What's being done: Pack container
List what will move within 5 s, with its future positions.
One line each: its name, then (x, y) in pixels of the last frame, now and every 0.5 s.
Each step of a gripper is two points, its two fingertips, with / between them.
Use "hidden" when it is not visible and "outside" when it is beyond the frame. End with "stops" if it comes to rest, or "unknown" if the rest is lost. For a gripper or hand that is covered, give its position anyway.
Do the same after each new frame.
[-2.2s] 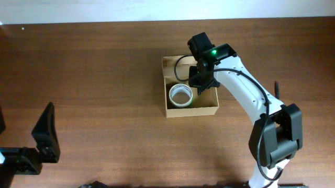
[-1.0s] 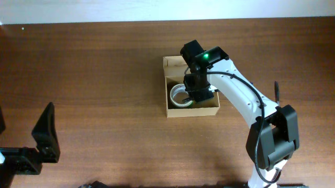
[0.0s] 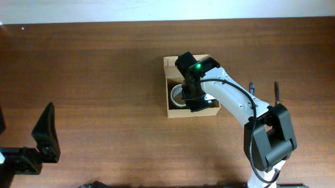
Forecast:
robot's left gripper: outside/(53, 106) outside/(59, 103) outside/(59, 103) outside/(59, 103) (9, 98)/(67, 102) (8, 98)/(67, 102) (8, 98)/(67, 102) (8, 97)/(67, 102) (7, 95)/(66, 100) stops
robot's right gripper: (191, 106)/(192, 109) (189, 103)/(190, 106) (182, 78)/(185, 82) (219, 71)/(241, 70) (254, 96)/(273, 96) (242, 115)/(254, 115) (241, 107)/(253, 108) (243, 110)/(253, 111) (253, 110)/(264, 112) (248, 108)/(258, 109) (249, 105)/(256, 106)

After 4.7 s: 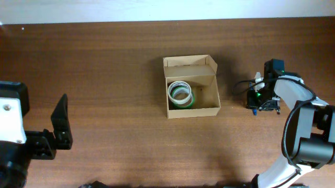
open cardboard box: (192, 87) (192, 87) (192, 87) (192, 87) (192, 87) (192, 87) (192, 87) (192, 87) (192, 87) (192, 91) (192, 95)
white tape roll: (180, 92) (180, 92) (180, 92) (180, 92) (180, 92) (180, 92) (180, 92) (180, 92) (180, 92) (180, 97) (181, 102)
green tape roll: (183, 97) (183, 97) (183, 97) (183, 97) (183, 97) (183, 97) (183, 97) (183, 97) (183, 97) (184, 102) (185, 106)
blue pen: (253, 99) (252, 98) (252, 97) (254, 78) (233, 62) (208, 61) (204, 74) (204, 90) (199, 102) (191, 97) (186, 90)
robot's right gripper: (248, 107)/(257, 108) (250, 104)/(254, 104) (251, 108)/(252, 108) (254, 83)/(254, 83) (231, 66)/(231, 66) (202, 68)/(202, 68) (199, 72)/(199, 72) (199, 95)/(199, 95) (195, 102)/(195, 102) (184, 96)/(192, 110) (182, 87)/(193, 109)

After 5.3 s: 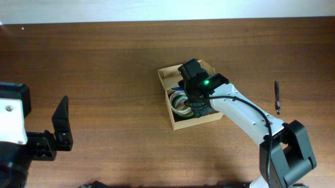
black pen: (277, 98) (277, 98) (277, 98) (277, 98) (277, 98) (277, 98) (278, 98) (279, 98) (279, 97) (286, 83) (258, 65)
robot's left gripper: (8, 95)/(67, 100) (8, 97)/(67, 101) (9, 97)/(67, 102) (9, 97)/(67, 102) (8, 97)/(67, 102) (5, 98)/(65, 102) (2, 98)/(62, 101) (2, 98)/(62, 101) (2, 98)/(62, 101) outside/(59, 100) outside/(59, 100)
robot's right gripper: (186, 87)/(198, 109) (185, 73)/(202, 87) (229, 67)/(260, 69) (267, 88)/(297, 89) (270, 94)/(294, 96) (271, 94)/(285, 94) (274, 103)/(286, 104) (279, 103)/(280, 103) (278, 102)/(278, 102) (281, 95)/(281, 95) (265, 63)/(265, 63)

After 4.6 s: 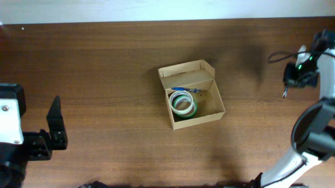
black pen: (288, 80) (250, 61) (202, 73) (188, 84) (192, 98) hidden hidden hidden hidden hidden hidden
robot's left gripper: outside/(59, 100) outside/(59, 100) (3, 98)/(63, 101) (6, 98)/(65, 102) (7, 98)/(66, 102) (9, 98)/(67, 102) (9, 97)/(68, 102) (9, 98)/(68, 103) (16, 97)/(72, 102) (45, 90)/(92, 97) (95, 86)/(128, 95)
robot's right gripper: (286, 84)/(286, 84) (251, 65)/(251, 65) (184, 83)/(185, 83) (180, 80)/(180, 80) (190, 105)/(190, 105) (190, 111)/(190, 111) (182, 99)/(193, 121) (176, 100)/(195, 113) (182, 117)/(203, 109) (185, 76)/(192, 71) (236, 48)/(236, 48)

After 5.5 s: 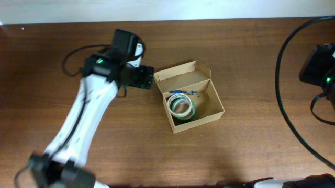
white tape roll: (180, 105) (180, 105) (180, 105) (180, 104) (181, 102) (181, 100) stops
blue pen: (183, 92) (183, 92) (183, 92) (184, 91) (186, 90) (187, 88) stops
robot's left gripper: (124, 76)/(149, 80) (139, 87)/(155, 89) (141, 95)/(153, 97) (142, 98)/(153, 99) (150, 99)/(160, 99) (154, 87)/(164, 87) (156, 81)/(166, 82) (140, 71)/(150, 71) (108, 48)/(137, 49) (92, 28)/(127, 29) (86, 27)/(123, 28)
robot's right gripper: (324, 49)/(324, 49) (298, 58)/(298, 58) (297, 58)/(297, 58) (297, 58)/(297, 58) (297, 58)/(297, 58) (295, 58)/(295, 58) (290, 59)/(290, 59) (279, 68)/(279, 68) (238, 86)/(243, 86) (184, 92)/(201, 82) (176, 96)/(191, 87)

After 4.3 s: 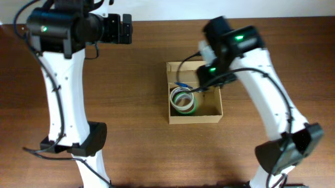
robot's left gripper: (99, 30)/(132, 31) (87, 27)/(123, 28) stops
robot's right gripper: (201, 88)/(217, 82) (178, 98)/(194, 89) (173, 91)/(187, 83) (169, 92)/(182, 85) (163, 86)/(176, 80) (168, 87)/(180, 81) (173, 86)/(179, 83) (175, 85)/(181, 82) stops

